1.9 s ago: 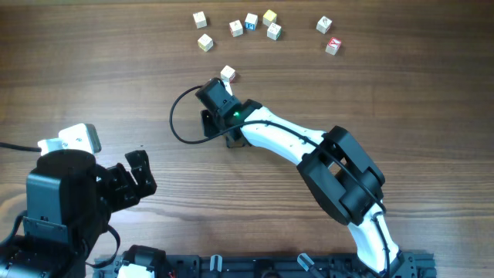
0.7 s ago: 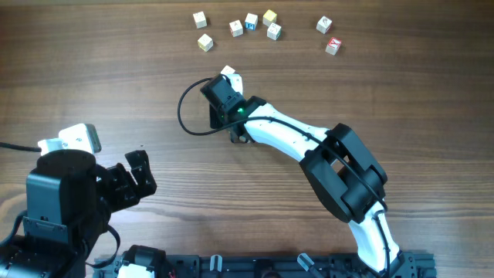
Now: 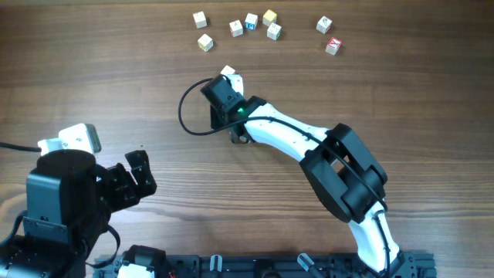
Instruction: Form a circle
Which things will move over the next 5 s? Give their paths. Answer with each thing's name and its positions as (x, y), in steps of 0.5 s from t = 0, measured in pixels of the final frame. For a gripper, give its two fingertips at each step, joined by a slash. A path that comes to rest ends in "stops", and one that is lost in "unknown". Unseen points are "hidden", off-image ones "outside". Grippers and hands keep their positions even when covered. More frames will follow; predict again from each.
robot's right gripper: (225, 113)/(226, 113) (215, 109)/(215, 109) (222, 123)/(222, 122) (223, 121)/(223, 121) (224, 131)/(225, 131) (225, 129)/(226, 129) (225, 126)/(225, 125) (225, 120)/(225, 120) (226, 119)/(227, 119) stops

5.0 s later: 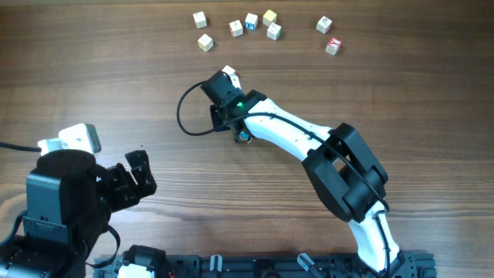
robot's right gripper: (227, 115)/(227, 115) (226, 113)/(226, 113) (231, 104)/(231, 104) (248, 114)/(249, 114) (256, 118)/(256, 118) (250, 117)/(251, 117) stops

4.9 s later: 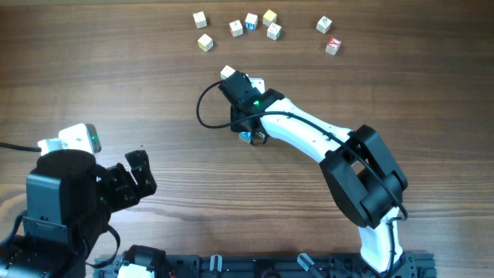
robot's right gripper: (248, 119)/(248, 119) (249, 121)/(250, 121) (251, 122)/(251, 122) (251, 117)/(251, 117) (252, 110)/(253, 110) (290, 111)/(337, 112) (367, 161)/(419, 163) (408, 155)/(463, 152) (349, 142)/(393, 131) (340, 147)/(379, 139) (340, 147)/(379, 139)

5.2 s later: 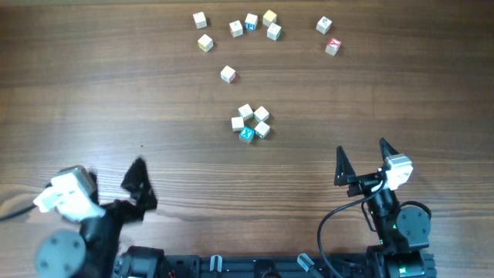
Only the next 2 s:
robot's left gripper: (95, 170)/(142, 158) (138, 147)/(178, 147) stops

